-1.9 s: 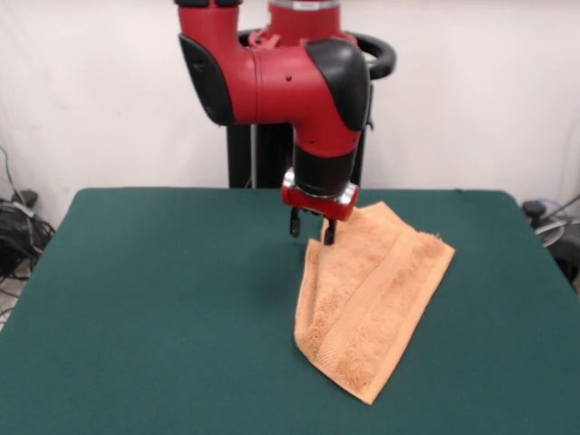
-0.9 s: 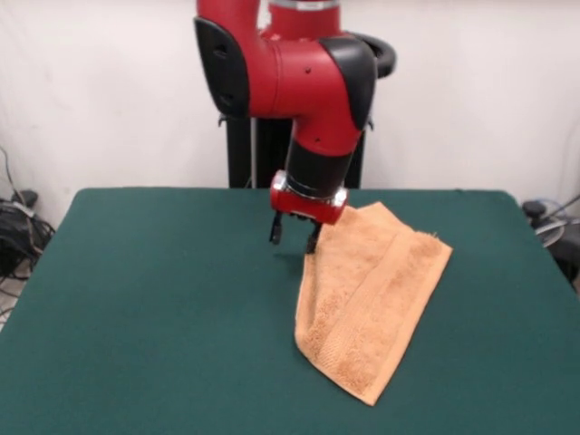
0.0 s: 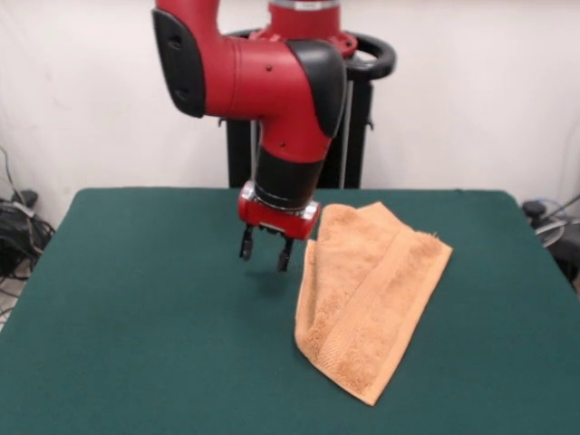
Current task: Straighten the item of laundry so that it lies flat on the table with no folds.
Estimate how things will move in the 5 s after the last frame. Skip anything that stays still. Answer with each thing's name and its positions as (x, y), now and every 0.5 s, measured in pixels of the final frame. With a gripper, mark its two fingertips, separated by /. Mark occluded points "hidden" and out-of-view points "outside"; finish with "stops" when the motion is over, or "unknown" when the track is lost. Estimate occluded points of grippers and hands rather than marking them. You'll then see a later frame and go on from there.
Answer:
gripper: (276, 267)/(251, 259) (268, 273)/(243, 264) (275, 275)/(251, 267) (282, 268)/(258, 260) (286, 267)/(262, 259) (296, 260)/(273, 252) (306, 257)/(283, 250) stops

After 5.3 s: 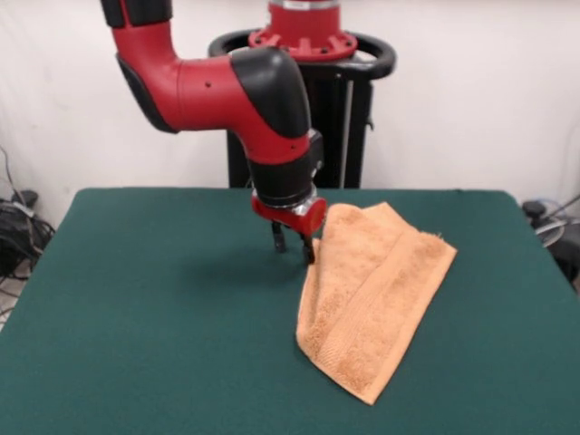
orange towel: (370, 294) (392, 294) (397, 294) (392, 296) (382, 299) stops
gripper: (309, 258)/(290, 250) (351, 253)/(328, 246) (355, 256)/(331, 251) (338, 260)/(318, 252) (245, 261)/(228, 246) (200, 250)/(182, 234) (203, 267)/(182, 253) (206, 237)/(185, 225) (255, 203)/(227, 192) (321, 200)/(290, 190) (351, 226)/(323, 216)

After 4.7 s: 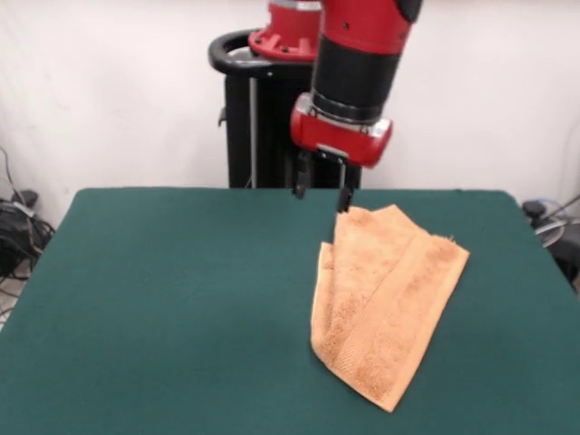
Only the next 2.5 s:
gripper: (336, 207)/(306, 197) (358, 236)/(331, 225) (372, 233)/(350, 221) (380, 223)/(359, 212) (386, 219)/(363, 208) (397, 216)/(373, 206)

